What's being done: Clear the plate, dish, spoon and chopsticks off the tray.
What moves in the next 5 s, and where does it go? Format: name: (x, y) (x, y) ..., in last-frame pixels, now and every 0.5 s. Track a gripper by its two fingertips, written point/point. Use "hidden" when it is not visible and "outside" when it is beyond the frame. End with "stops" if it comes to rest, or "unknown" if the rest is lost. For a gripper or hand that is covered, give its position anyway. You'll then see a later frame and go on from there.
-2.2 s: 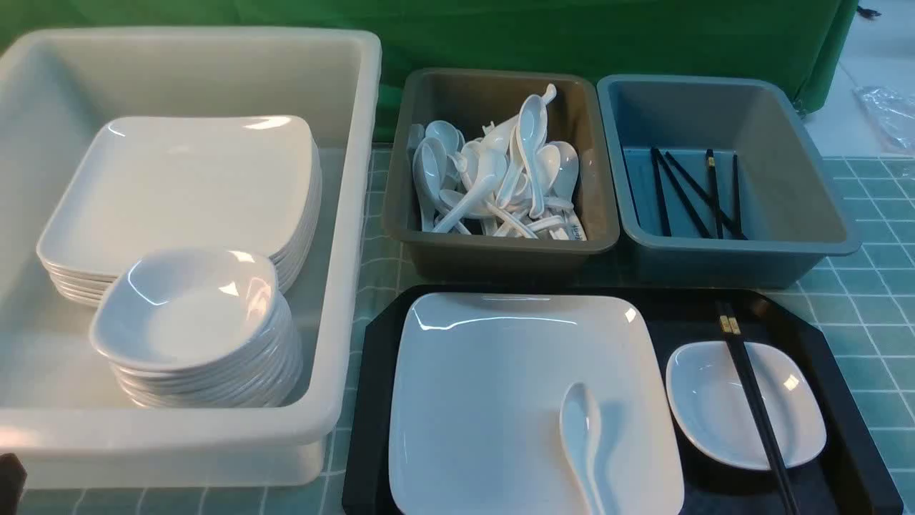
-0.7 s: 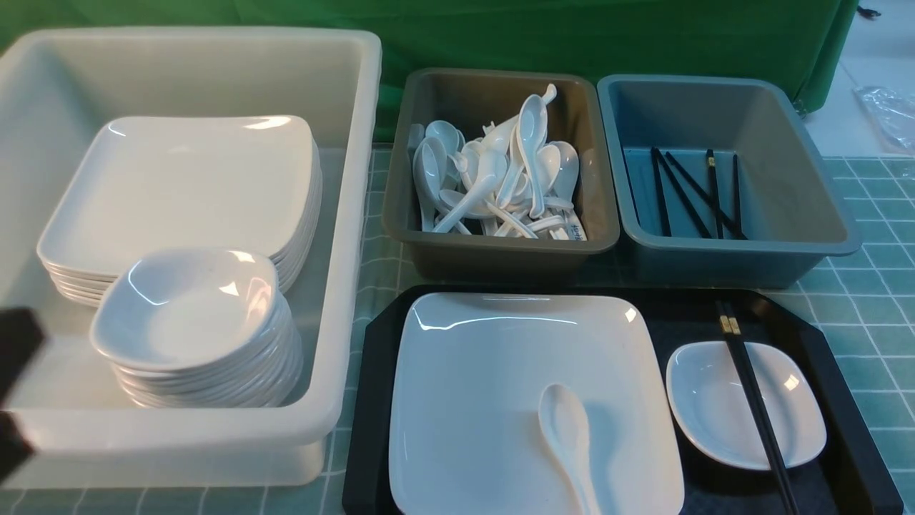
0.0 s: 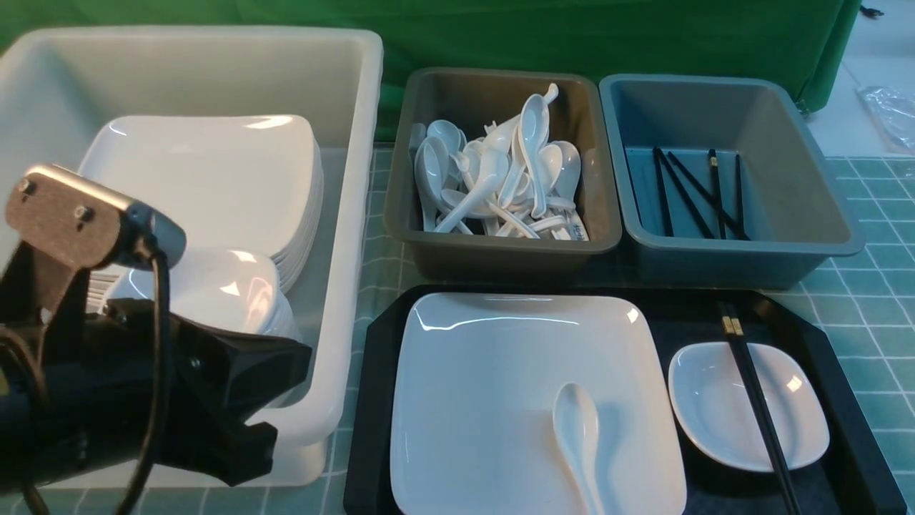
black chopsticks with gold bands: (759, 411) (759, 411) (759, 411) (769, 401) (765, 270) (690, 158) (663, 190) stops
white soup spoon: (579, 449) (572, 449) (570, 449) (574, 448) (572, 449) (572, 449) (572, 449) (572, 449) (572, 447) (576, 369) (579, 111)
robot's left gripper: (294, 359)/(296, 360) (320, 387)/(322, 389) (264, 437)/(266, 441) (262, 433)/(264, 436) (227, 303)/(230, 306) (220, 287)/(223, 289) (226, 319)/(229, 322) (230, 337)/(232, 340) (233, 341)/(235, 344) (233, 340)/(235, 343) (225, 316)/(227, 319)
robot's right gripper: outside (859, 382)/(872, 380) (743, 393)/(794, 389) (731, 414)/(746, 412) (738, 190)/(750, 188) (688, 92)/(719, 100) (722, 96)/(728, 96) (595, 464)/(650, 443) (562, 489)/(610, 472) (551, 428)/(574, 417) (563, 91)/(592, 92)

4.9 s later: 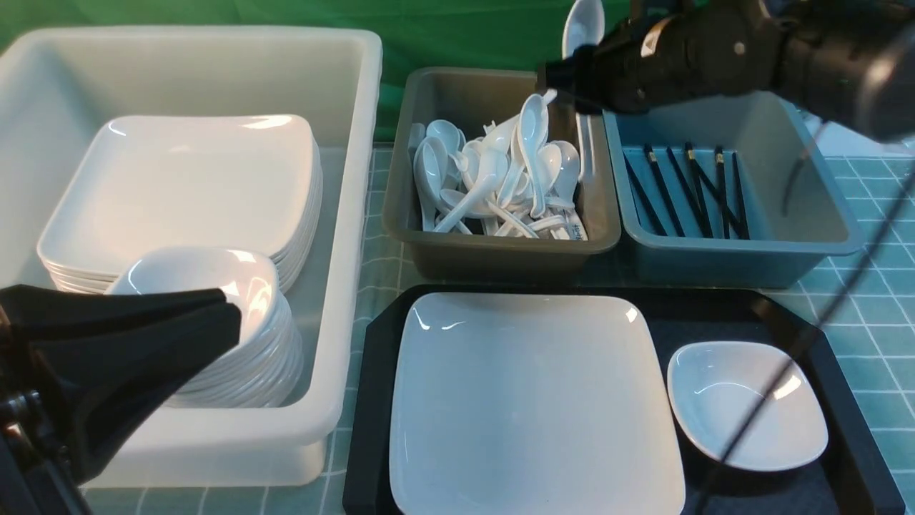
white soup spoon: (583, 80) (570, 173) (570, 175) (570, 175) (570, 175) (570, 175) (570, 175) (570, 175) (570, 175) hidden (570, 175)
small white dish: (746, 405) (746, 405) (746, 405) (746, 405) (753, 395) (668, 367) (428, 335) (189, 302) (184, 300) stops
robot's left gripper: (225, 315)/(227, 318) (234, 344)/(236, 347) (236, 352)/(238, 355) (237, 353)/(239, 356) (243, 380)/(245, 384) (204, 376)/(206, 379) outside outside outside (371, 452)/(372, 456) (425, 497)/outside
robot's right gripper: (562, 93)/(583, 93) (603, 151)/(647, 139) (764, 412)/(796, 378) (715, 493)/(739, 436) (727, 474)/(734, 453) (655, 285)/(660, 278) (266, 263)/(266, 254) (220, 322)/(218, 300) (310, 347)/(305, 269) (695, 334)/(703, 319) (900, 446)/(910, 431)

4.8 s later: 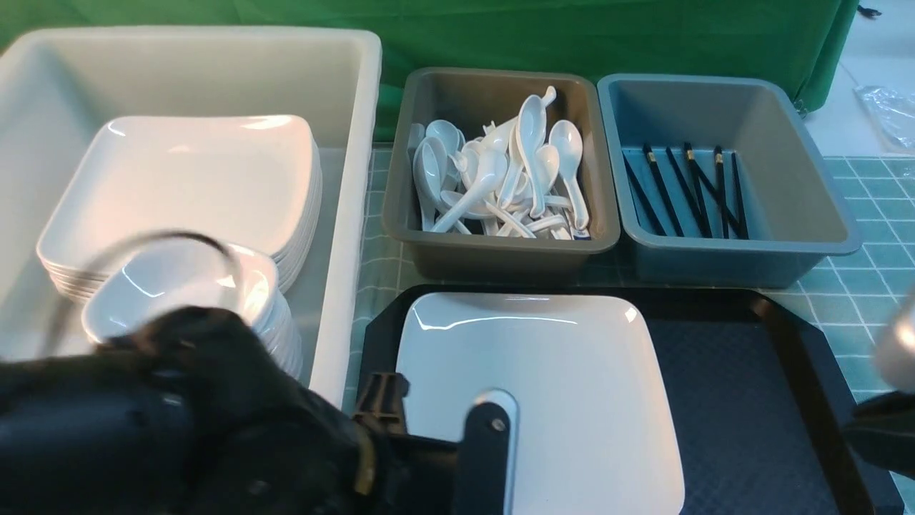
large white square plate: (535, 409) (536, 408) (542, 402) (555, 406) (590, 380) (463, 126) (206, 130) (161, 152) (174, 160) (167, 173) (164, 179)
robot's left gripper: outside (434, 479)/outside (449, 488)/(438, 513) (487, 489)/(486, 495) (491, 463)/(490, 469) (431, 202)/(432, 209) (155, 146)/(158, 151) (184, 180)/(186, 183) (188, 190)/(203, 204) (213, 143)/(260, 174) (54, 158)/(56, 159)
robot's right gripper: (855, 434)/(864, 420) outside outside outside outside outside (837, 201)/(840, 200) (772, 241)/(775, 239) (760, 271)/(763, 269) (767, 292)/(771, 289) (784, 314)/(789, 309)

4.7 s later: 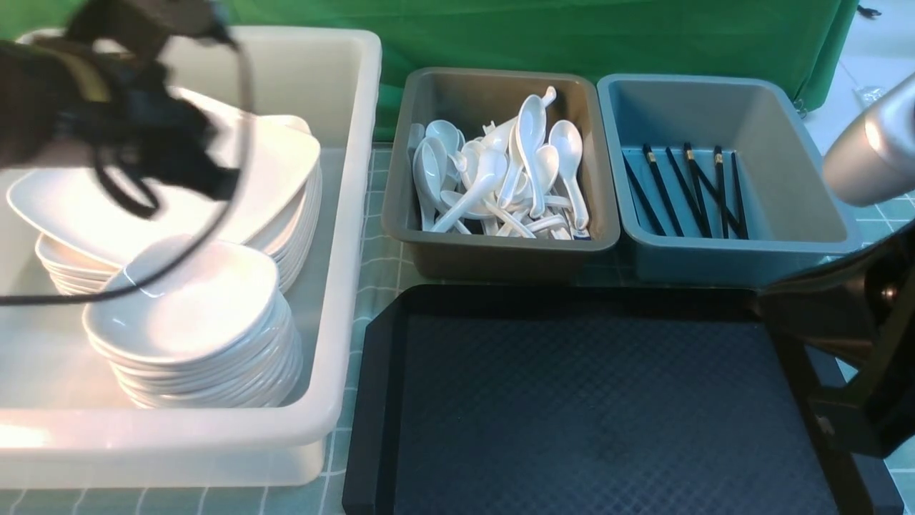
large white square plate: (164, 179) (164, 179) (164, 179) (164, 179) (186, 179) stops
robot's left gripper: (188, 118)/(215, 137) (12, 155)/(14, 155) (28, 141)/(32, 142) (9, 157)/(15, 159) (20, 207)/(26, 208) (50, 112)/(57, 113) (223, 154)/(231, 158) (183, 248)/(191, 253) stops
robot's right gripper: (775, 302)/(779, 298) (782, 318)/(788, 312) (772, 339)/(779, 333) (757, 323)/(764, 316) (757, 322)/(763, 315) (768, 309)/(777, 300) (785, 316)/(795, 308) (773, 324)/(784, 317) (854, 258)/(857, 256) outside outside

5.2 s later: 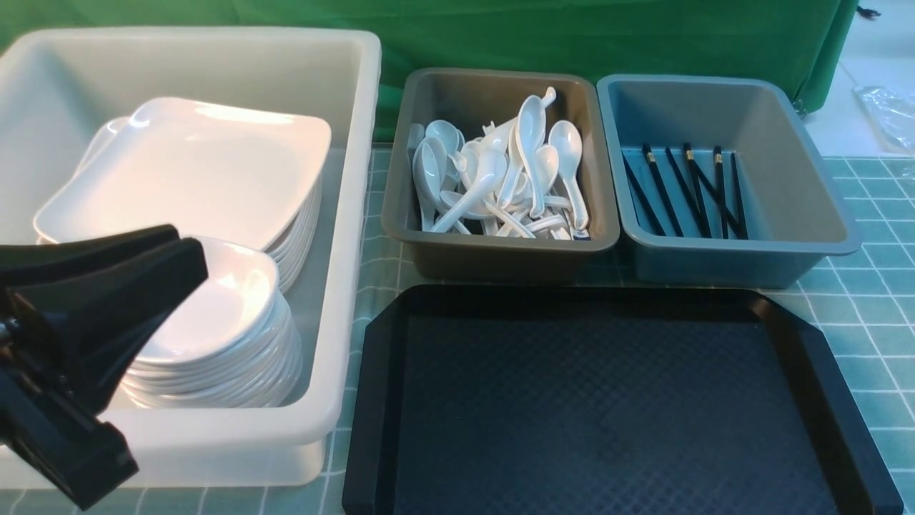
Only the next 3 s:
robot's left gripper: (182, 249)/(195, 258) (182, 252)/(198, 262) (181, 251)/(198, 263) outside (5, 472)/(9, 472) stops

